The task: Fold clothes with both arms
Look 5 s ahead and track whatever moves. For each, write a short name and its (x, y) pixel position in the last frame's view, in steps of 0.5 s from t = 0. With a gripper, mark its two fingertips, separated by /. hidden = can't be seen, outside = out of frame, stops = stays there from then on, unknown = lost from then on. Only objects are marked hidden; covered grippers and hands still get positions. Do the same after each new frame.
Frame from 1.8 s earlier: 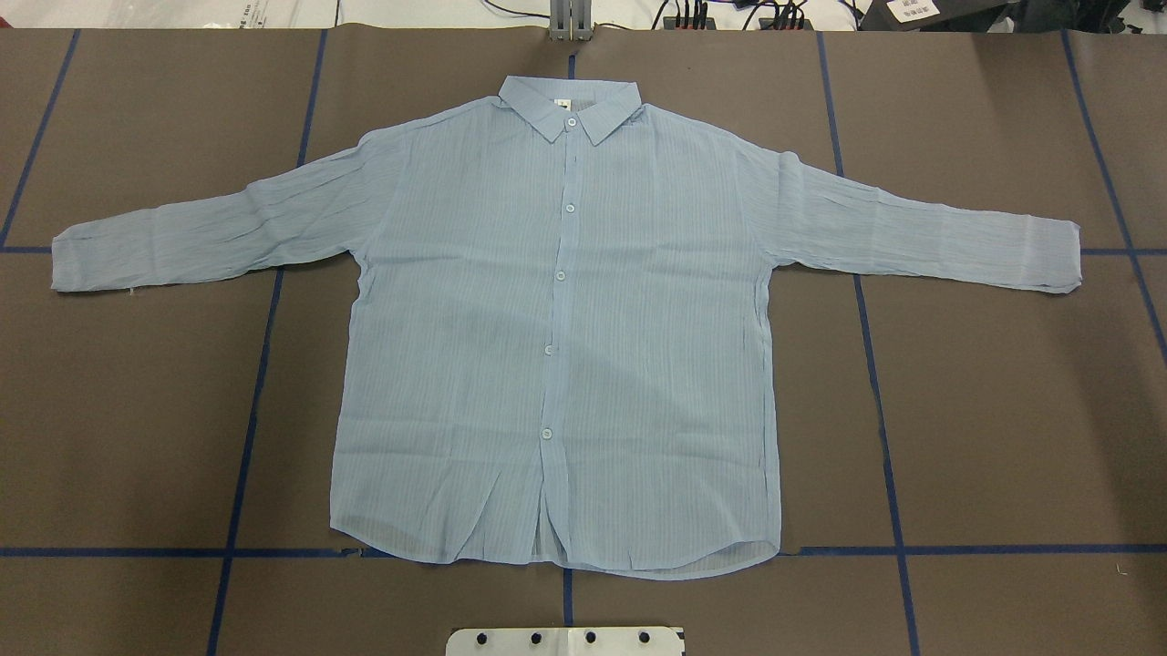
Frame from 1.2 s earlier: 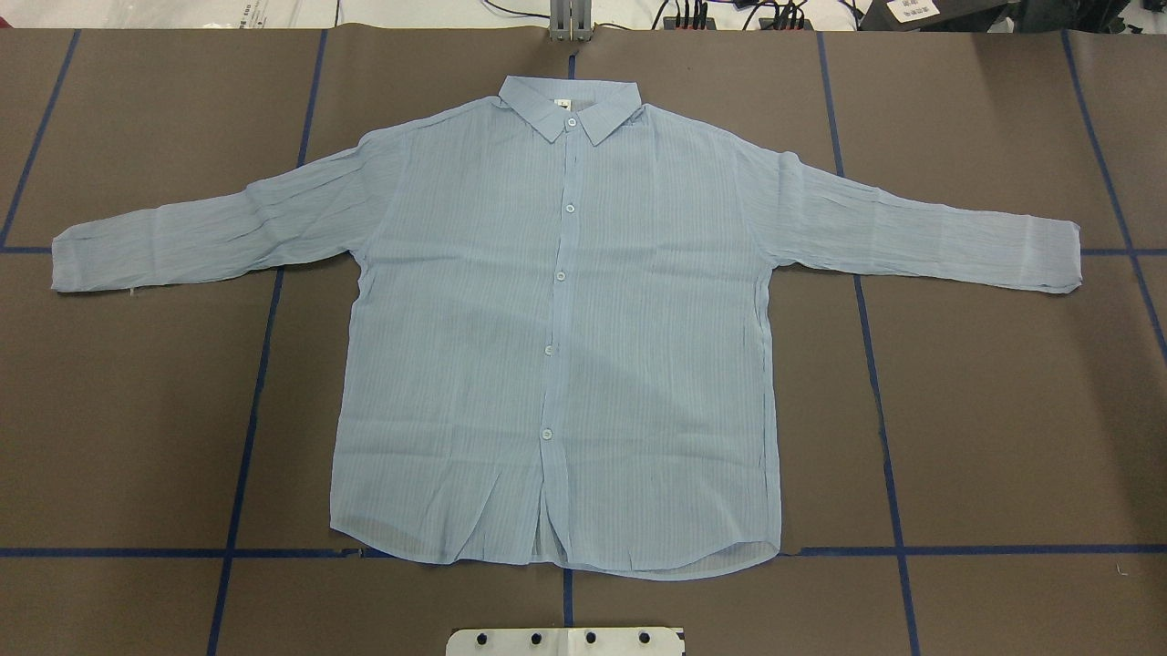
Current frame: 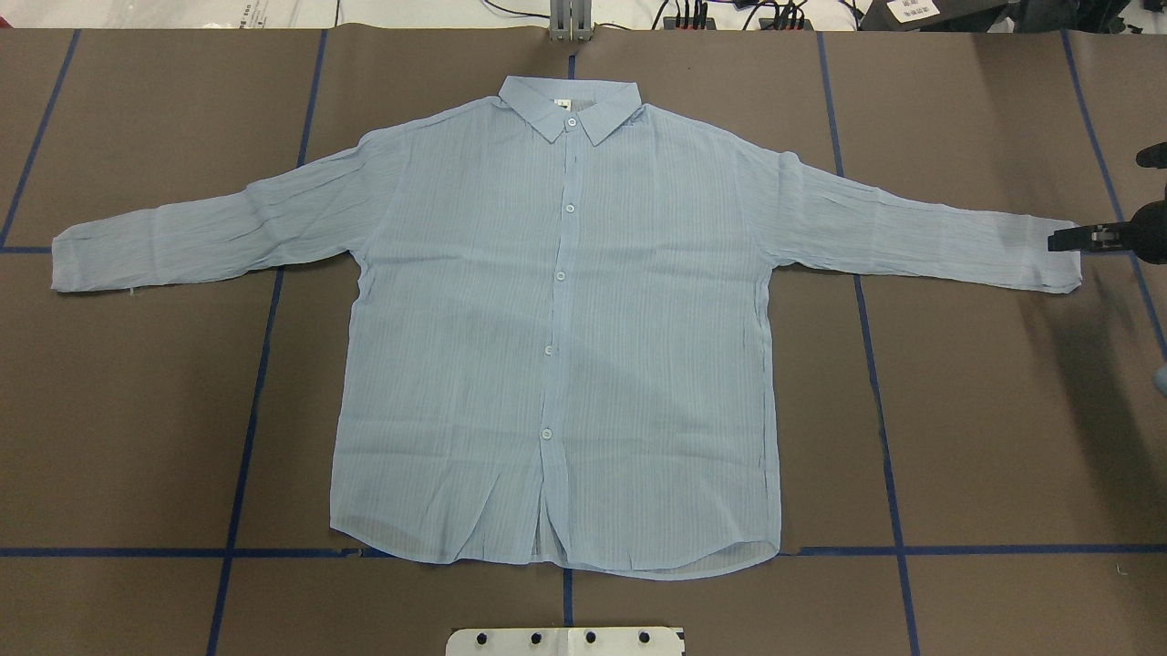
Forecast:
light blue button-up shirt: (563, 323) (563, 323) (563, 323) (555, 323) (548, 323) (533, 323) (520, 327) stops
robot's right gripper: (1049, 243)/(1108, 241) (1040, 253)/(1091, 253) (1043, 257)/(1088, 257) (1049, 243)/(1049, 243) (965, 152)/(966, 152) (774, 97)/(774, 97) (605, 121)/(606, 121) (495, 172)/(495, 172) (443, 203)/(477, 201) (473, 183)/(544, 182) (650, 109)/(723, 109)

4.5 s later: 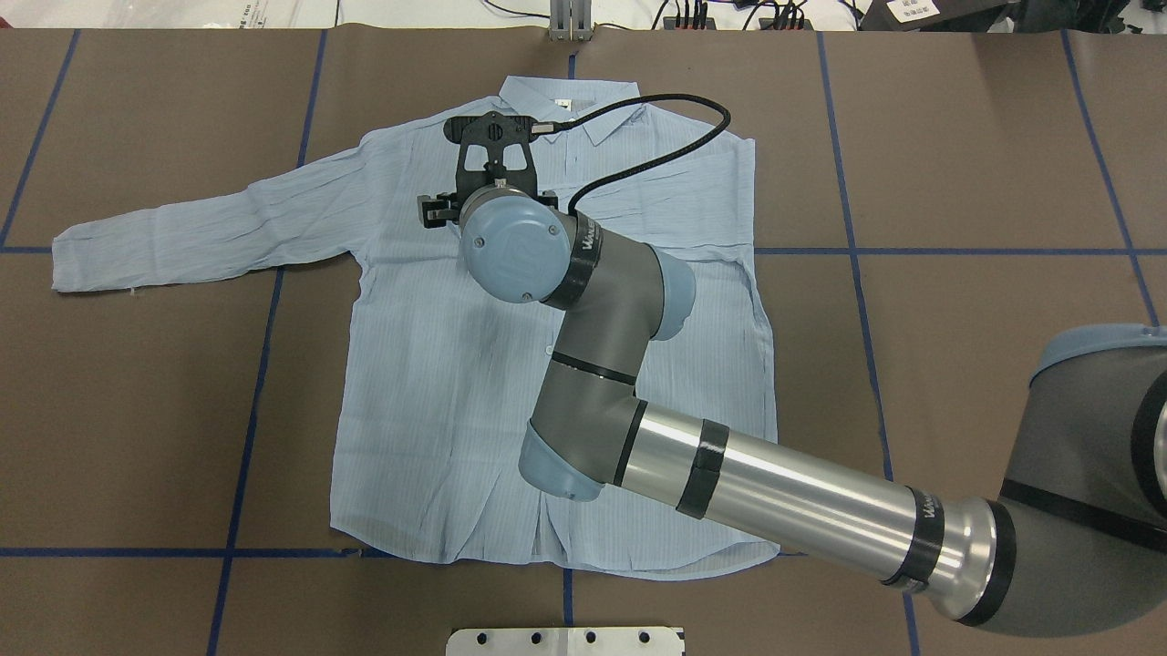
robot's left gripper: outside outside outside (22, 234)/(62, 241) (47, 267)/(81, 272) (52, 273)/(85, 279) (53, 277)/(86, 282) (58, 279)/(85, 283) (71, 281)/(75, 282) (95, 265)/(96, 266) (187, 201)/(187, 201)
robot's right gripper: (479, 179)/(550, 179) (660, 107)/(734, 107) (915, 87)/(993, 73) (1010, 93)/(1090, 80) (1018, 98)/(1098, 85) (1021, 102)/(1102, 90) (1023, 105)/(1104, 93) stops

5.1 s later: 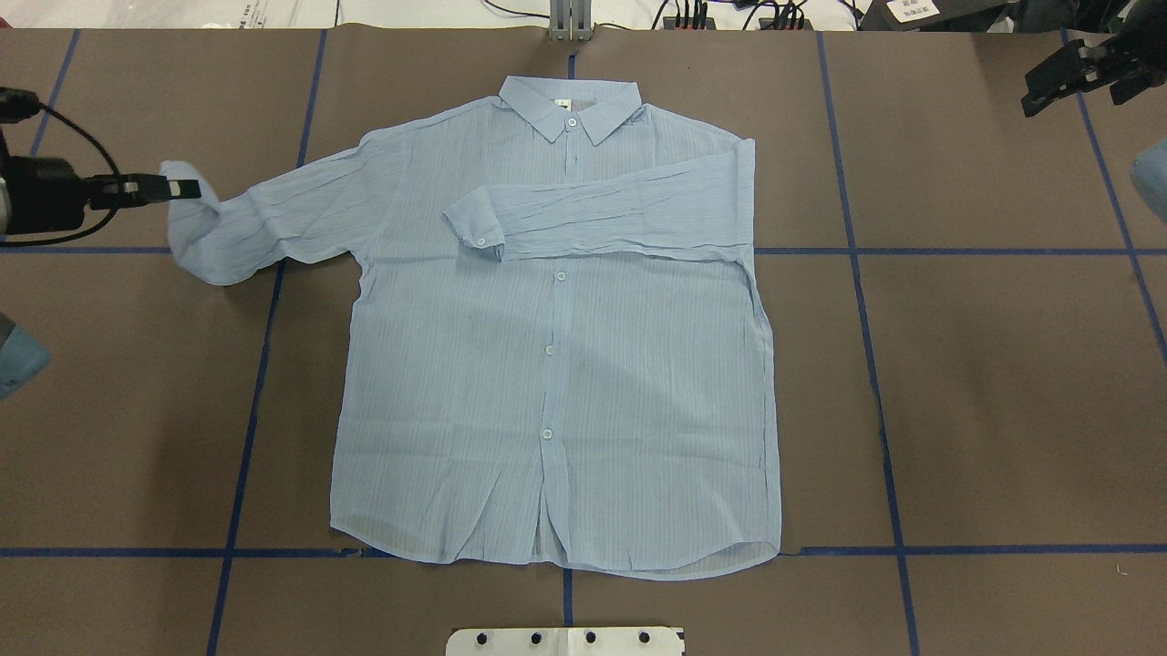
light blue button-up shirt: (531, 328) (551, 331) (560, 335) stops
robot's left gripper: (209, 187)/(209, 187) (417, 142)/(418, 142) (556, 145)/(556, 145) (638, 208)/(639, 208) (651, 252)/(687, 246) (583, 278)/(646, 290) (441, 320)/(499, 336) (307, 393)/(366, 410) (296, 461)/(359, 472) (337, 492)/(366, 496) (337, 498)/(364, 502)
robot's right gripper: (1027, 109)/(1109, 98) (1028, 110)/(1110, 99) (1028, 110)/(1109, 99) (1028, 111)/(1109, 100) (1027, 111)/(1109, 101) (980, 142)/(1060, 132) (867, 253)/(944, 257) (818, 382)/(893, 395) (802, 434)/(877, 447) stops

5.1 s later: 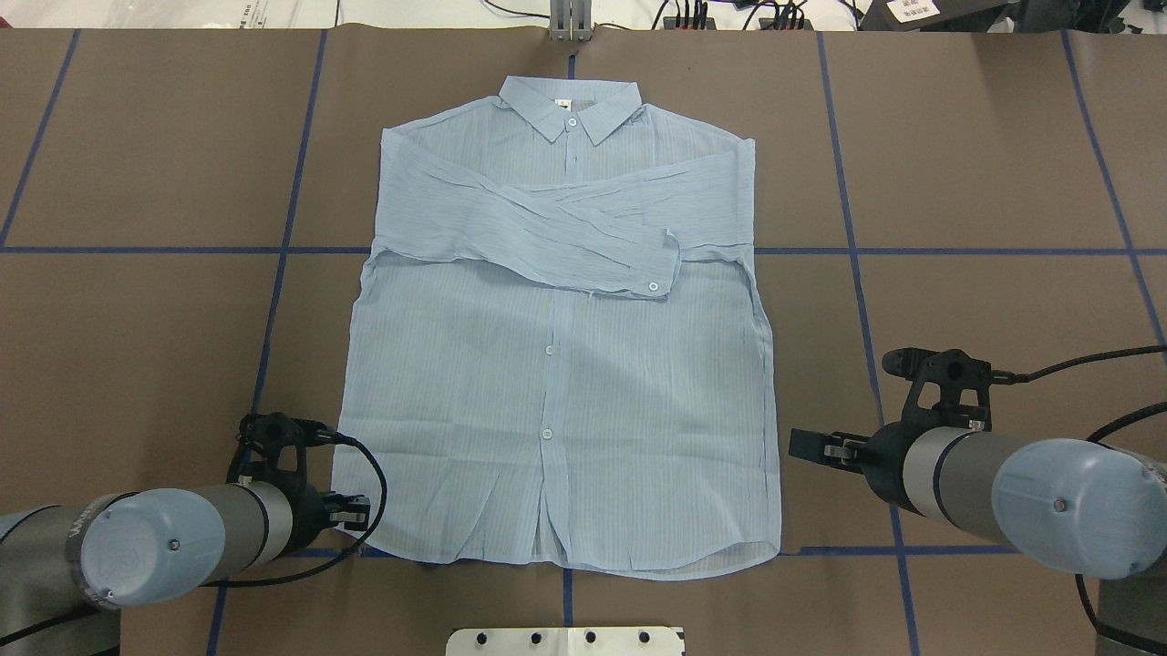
robot's left gripper: (337, 498)/(363, 502) (330, 500)/(357, 503) (333, 503)/(355, 506) (350, 503)/(350, 503) (362, 501)/(362, 501) (362, 491)/(363, 491) (361, 482)/(361, 482) stops
robot's right gripper: (798, 440)/(873, 453) (798, 441)/(873, 453) (798, 441)/(873, 453) (798, 444)/(872, 457) (776, 463)/(845, 479) (768, 509)/(808, 517) (769, 533)/(805, 539) (766, 545)/(798, 549) (764, 548)/(791, 551) (771, 548)/(775, 549) (775, 541)/(775, 541)

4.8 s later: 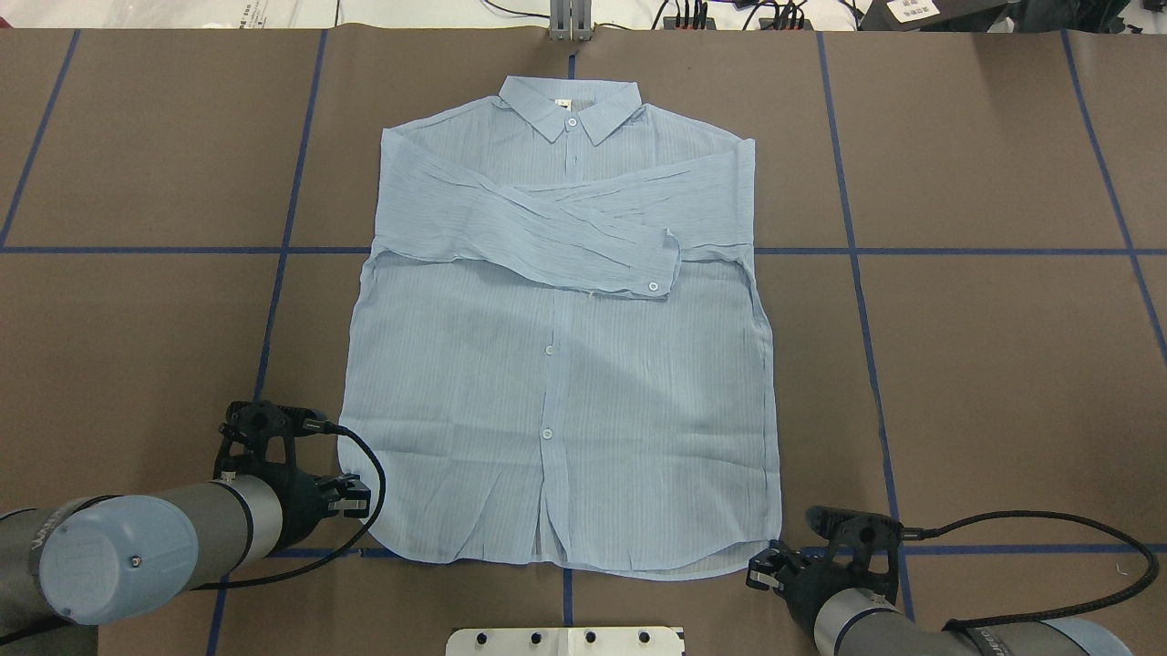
light blue button-up shirt: (562, 335) (573, 337) (576, 338) (577, 339) (577, 329) (574, 308) (572, 296) stops
robot's left gripper: (357, 481)/(357, 482) (364, 484)/(364, 484) (311, 537)/(312, 537) (326, 450)/(326, 450) (339, 291)/(340, 291) (384, 211)/(385, 211) (402, 173)/(403, 173) (380, 189)/(380, 189) (368, 199)/(373, 200) (337, 210)/(387, 225) (328, 314)/(391, 330)
robot's right gripper: (772, 546)/(773, 546) (798, 536)/(799, 536) (873, 564)/(874, 564) (864, 483)/(865, 483) (842, 313)/(843, 313) (777, 199)/(778, 199) (764, 181)/(764, 181) (753, 213)/(754, 213) (747, 223)/(758, 224) (742, 198)/(800, 202) (743, 195)/(815, 199)

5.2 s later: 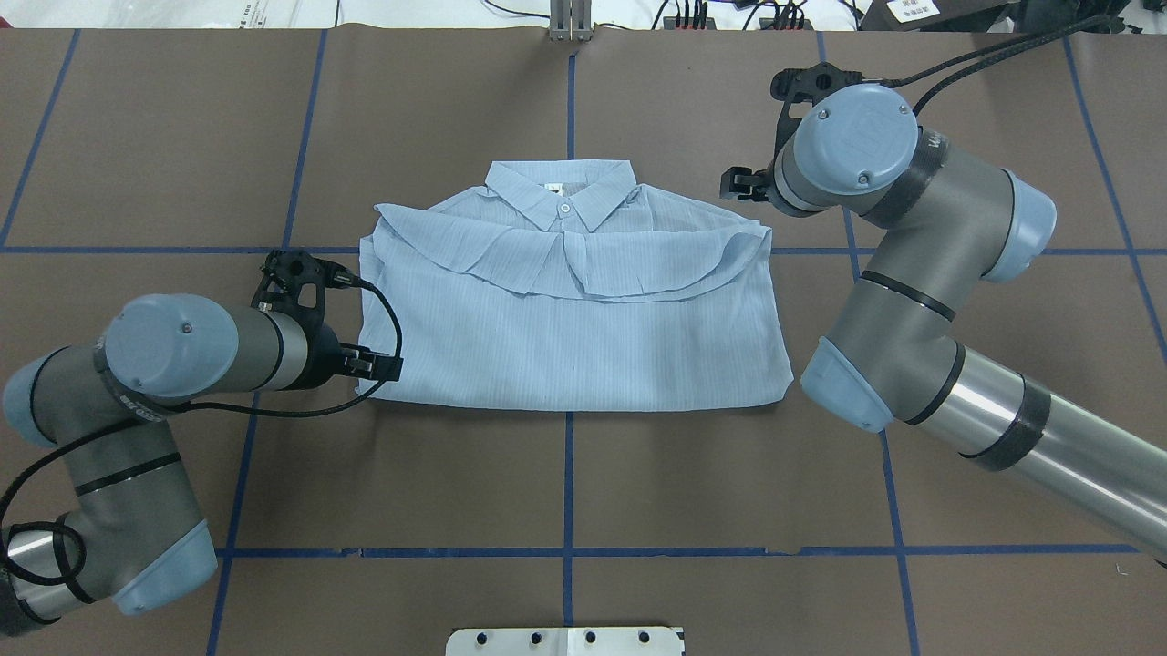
light blue button-up shirt: (571, 293) (571, 293) (571, 293) (571, 292) (506, 281) (441, 270) (392, 262) stops
robot's left gripper: (333, 346)/(395, 362) (351, 370)/(394, 381) (369, 376)/(393, 382) (370, 378)/(370, 378) (281, 320)/(282, 320) (222, 180)/(223, 180) (257, 93)/(258, 94) (232, 83)/(267, 102) (213, 81)/(271, 114) stops
robot's right gripper: (743, 195)/(815, 199) (745, 195)/(816, 200) (745, 196)/(817, 200) (745, 198)/(816, 202) (741, 199)/(812, 204) (724, 201)/(795, 206) (694, 208)/(764, 214) (595, 186)/(660, 207) (501, 190)/(556, 224) (491, 211)/(539, 244) (498, 223)/(546, 254)

